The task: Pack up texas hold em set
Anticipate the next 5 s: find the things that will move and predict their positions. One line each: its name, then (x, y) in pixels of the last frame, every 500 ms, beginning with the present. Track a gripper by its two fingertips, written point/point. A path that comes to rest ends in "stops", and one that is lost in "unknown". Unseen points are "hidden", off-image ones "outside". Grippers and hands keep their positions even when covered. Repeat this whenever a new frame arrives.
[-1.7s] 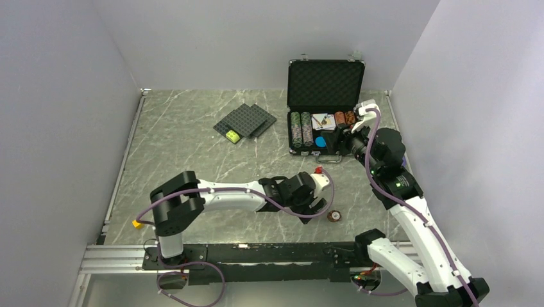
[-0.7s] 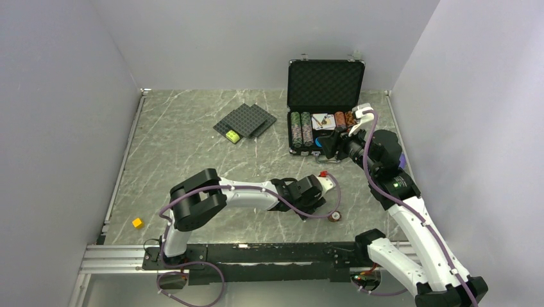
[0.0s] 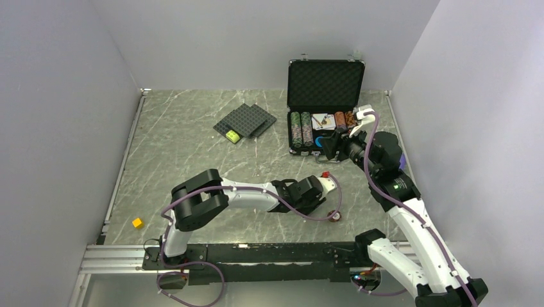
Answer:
robot's left gripper: (305, 201)/(311, 209) (301, 202)/(306, 210) (297, 196)/(302, 204) (294, 190)/(300, 198) (292, 187)/(298, 196) (277, 176)/(291, 196) (251, 163)/(267, 180) (249, 165)/(264, 182) (249, 164)/(264, 182) (248, 164)/(264, 182) (243, 161)/(259, 180)
robot's right gripper: (319, 138)/(332, 134) (324, 143)/(336, 143) (310, 166)/(316, 167) (293, 187)/(297, 188) (292, 193)/(292, 193) (301, 167)/(301, 167) (313, 142)/(313, 142) (312, 146)/(312, 146) (310, 145)/(310, 145) (308, 144)/(310, 140) (309, 141)/(314, 136)

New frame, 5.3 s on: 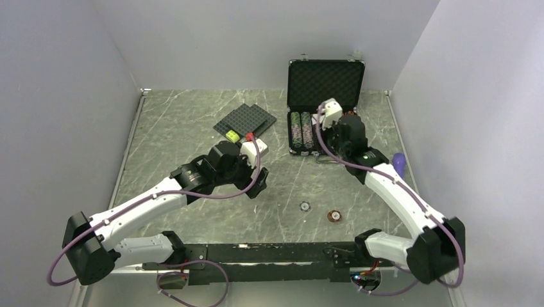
gray poker chip: (305, 206) (305, 206) (305, 206) (288, 201) hidden hidden hidden hidden hidden hidden hidden
robot's left gripper: (249, 168)/(266, 185) (239, 157)/(257, 172) (239, 158)/(258, 173) (238, 156)/(257, 172) (235, 164)/(255, 177) (261, 185)/(276, 199) (277, 188)/(290, 202) (279, 191)/(289, 203) (284, 191)/(290, 198) stops
robot's right gripper: (312, 138)/(321, 134) (306, 194)/(312, 195) (306, 207)/(312, 207) (291, 204)/(296, 205) (265, 203)/(271, 203) (287, 187)/(302, 187) (304, 190)/(318, 193) (305, 192)/(317, 195) (303, 193)/(315, 196) (299, 195)/(310, 199) (292, 193)/(301, 197)

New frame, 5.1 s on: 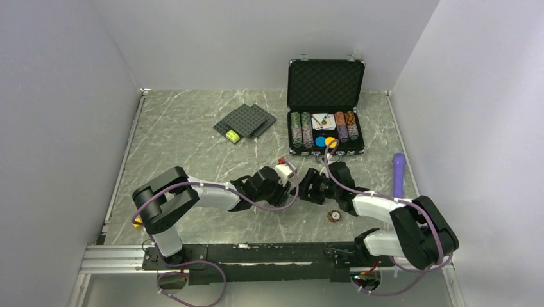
gray poker chip: hidden hidden hidden hidden (287, 193) (298, 169) hidden hidden hidden hidden hidden
robot's left gripper: (281, 191)/(286, 197) (280, 191)/(286, 197) (280, 192)/(285, 197) (280, 192)/(285, 197) (274, 186)/(288, 200) (262, 158)/(278, 171) (242, 158)/(259, 171) (240, 156)/(257, 170) stops
robot's right gripper: (291, 192)/(300, 197) (284, 191)/(290, 196) (281, 191)/(286, 195) (282, 193)/(284, 195) (290, 192)/(290, 192) (302, 160)/(302, 160) (307, 149)/(307, 149) (306, 144)/(306, 144) (310, 144)/(310, 144) (309, 142)/(310, 139) (305, 140)/(308, 136)

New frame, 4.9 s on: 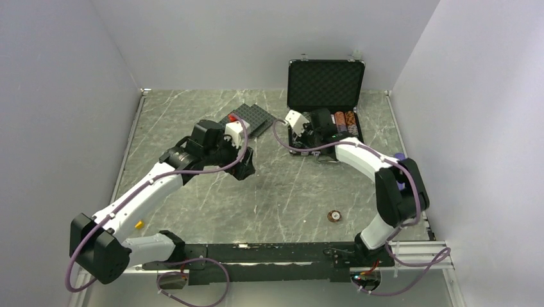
robot's left gripper: (238, 157)/(255, 170) (248, 161)/(265, 177) (317, 190)/(331, 209) (330, 205)/(342, 225) (329, 206)/(340, 225) (330, 208)/(338, 224) (332, 213)/(337, 223) (325, 212)/(329, 222) (281, 178)/(286, 188) (261, 187)/(264, 198) (263, 191)/(266, 202)
robot's right gripper: (306, 141)/(308, 137) (318, 131)/(327, 128) (339, 131)/(354, 132) (345, 128)/(361, 131) (345, 128)/(361, 130) (345, 128)/(361, 130) (345, 128)/(362, 130) (346, 129)/(362, 131) (329, 132)/(342, 135) (292, 174)/(300, 177) (270, 185)/(277, 187)

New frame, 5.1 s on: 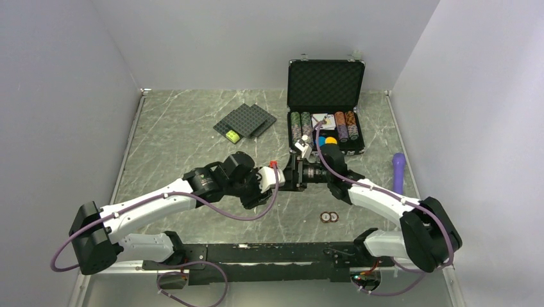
brown poker chip: hidden hidden hidden (331, 142) (349, 138) (354, 138) stops
robot's left gripper: (263, 191)/(266, 202) (264, 192)/(267, 203) (263, 189)/(267, 204) (250, 164)/(262, 187) (242, 161)/(257, 181) stops
robot's right gripper: (269, 186)/(275, 188) (261, 194)/(265, 195) (261, 194)/(263, 194) (315, 148)/(317, 150) (354, 136)/(357, 139) (358, 135)/(360, 138) (357, 138)/(359, 141) (353, 136)/(357, 143) (353, 133)/(358, 142) (352, 131)/(358, 141) (352, 125)/(360, 140)

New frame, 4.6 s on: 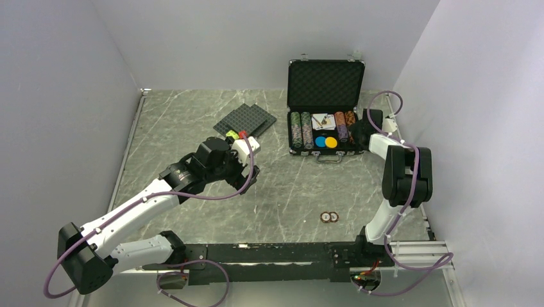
robot's left gripper: (240, 160)/(256, 180) (240, 160)/(256, 180) (240, 160)/(256, 180) (237, 158)/(254, 177) (255, 167)/(273, 184) (314, 201)/(323, 222) (322, 213)/(328, 231) (326, 212)/(330, 228) (327, 212)/(330, 223) (318, 214)/(320, 221) (313, 210)/(318, 222)
robot's right gripper: (352, 130)/(358, 142) (354, 123)/(361, 138) (354, 123)/(362, 138) (358, 122)/(367, 137) (353, 137)/(368, 148) (352, 138)/(368, 147) (352, 141)/(367, 150) (350, 143)/(365, 152) (349, 145)/(364, 153) (348, 147)/(363, 155) (341, 161)/(355, 169)

